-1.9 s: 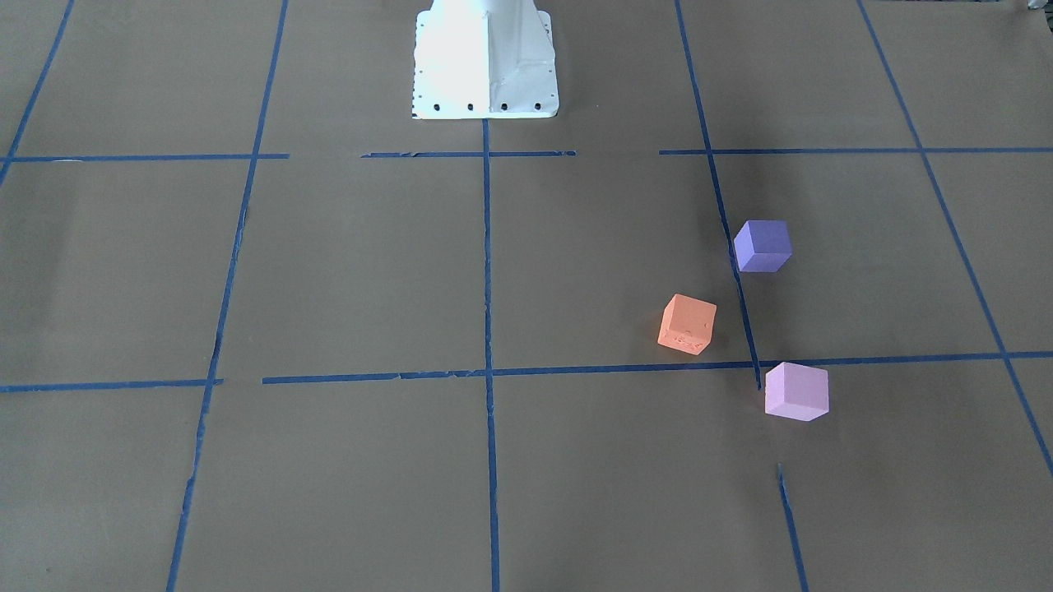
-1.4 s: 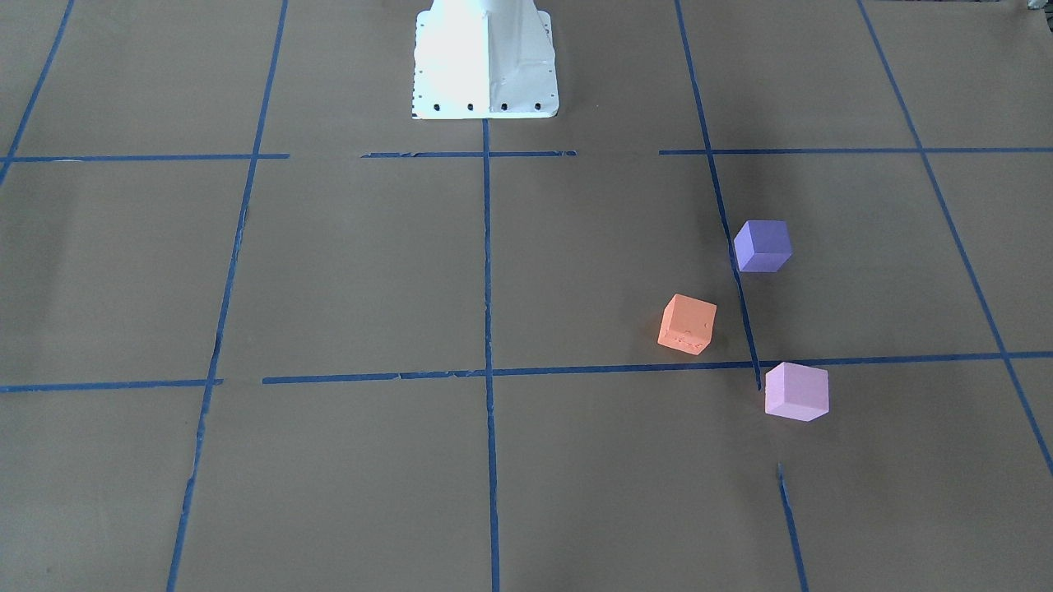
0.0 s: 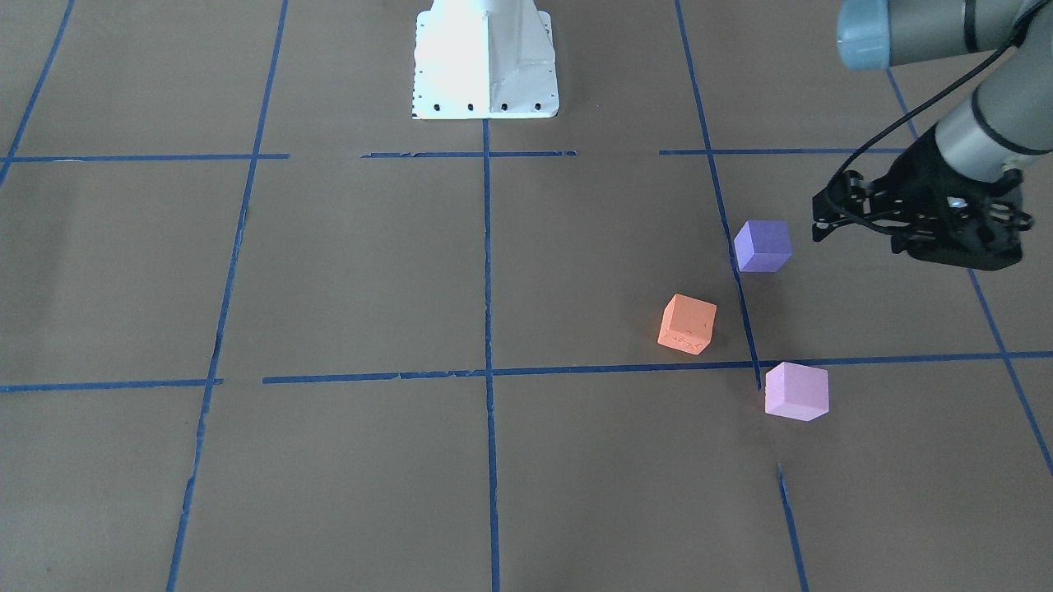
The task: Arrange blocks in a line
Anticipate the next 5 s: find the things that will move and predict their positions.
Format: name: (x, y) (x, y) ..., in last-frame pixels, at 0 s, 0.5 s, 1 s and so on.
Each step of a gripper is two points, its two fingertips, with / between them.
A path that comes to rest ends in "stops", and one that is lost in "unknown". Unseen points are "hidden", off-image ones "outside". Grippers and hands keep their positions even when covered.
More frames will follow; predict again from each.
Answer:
orange block: (688, 324) (688, 324) (688, 324) (688, 324) (688, 324) (687, 324) (686, 325) (685, 326) (727, 303) (775, 278) (787, 289)
robot's left gripper: (889, 246)/(817, 235) (805, 272)/(740, 254) (771, 298)/(711, 277) (743, 311)/(686, 293) (728, 322)/(672, 306) (720, 324)/(665, 309) (713, 327)/(659, 314) (703, 329)/(664, 320) (724, 323)/(689, 315) (792, 274)/(752, 268) (855, 265)/(816, 262)

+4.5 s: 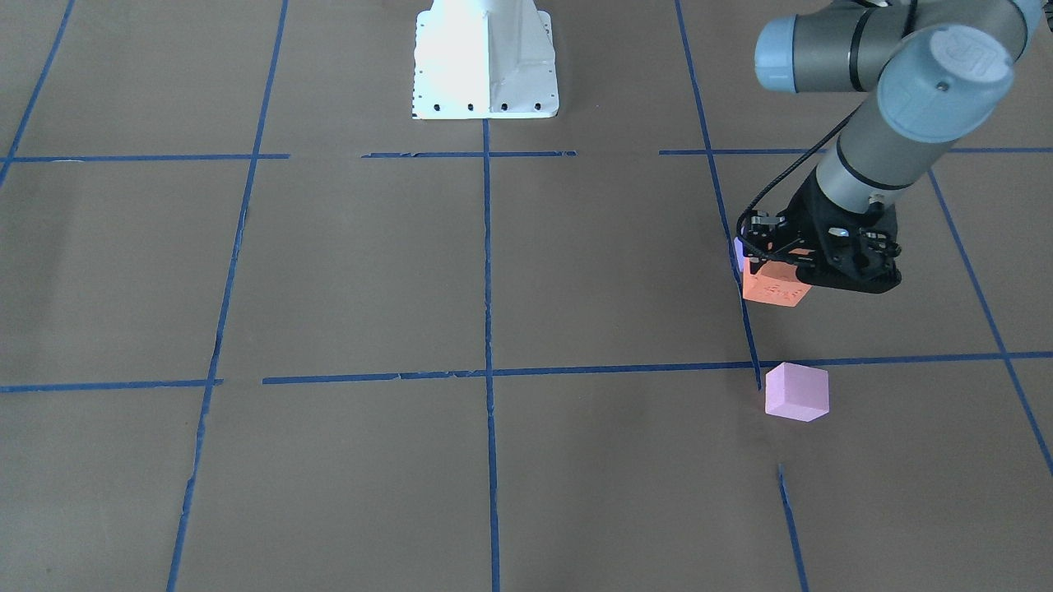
orange block: (775, 278) (787, 289) (799, 300) (804, 307) (793, 308) (792, 309) stops
robot's left gripper: (792, 274)/(752, 268) (855, 265)/(816, 262) (851, 294)/(814, 293) (816, 306)/(782, 305) (806, 309)/(773, 308) (810, 313)/(777, 311) (807, 314)/(775, 312) (802, 313)/(770, 311) (800, 311)/(767, 309) (814, 309)/(760, 306) (842, 318)/(786, 315)

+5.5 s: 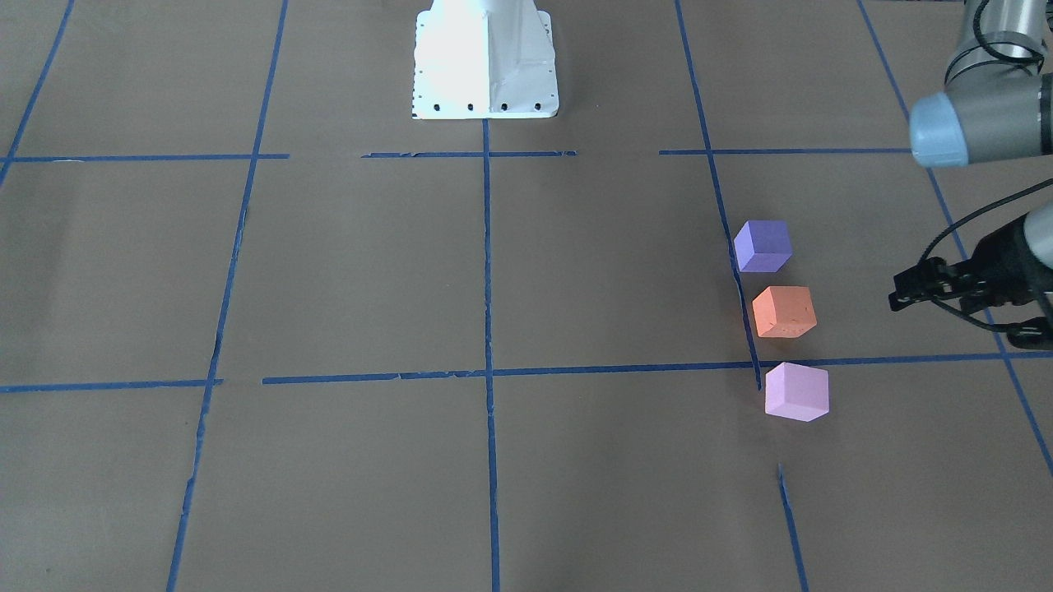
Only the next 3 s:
robot's left gripper: (956, 308)/(891, 303) outside outside outside outside stops

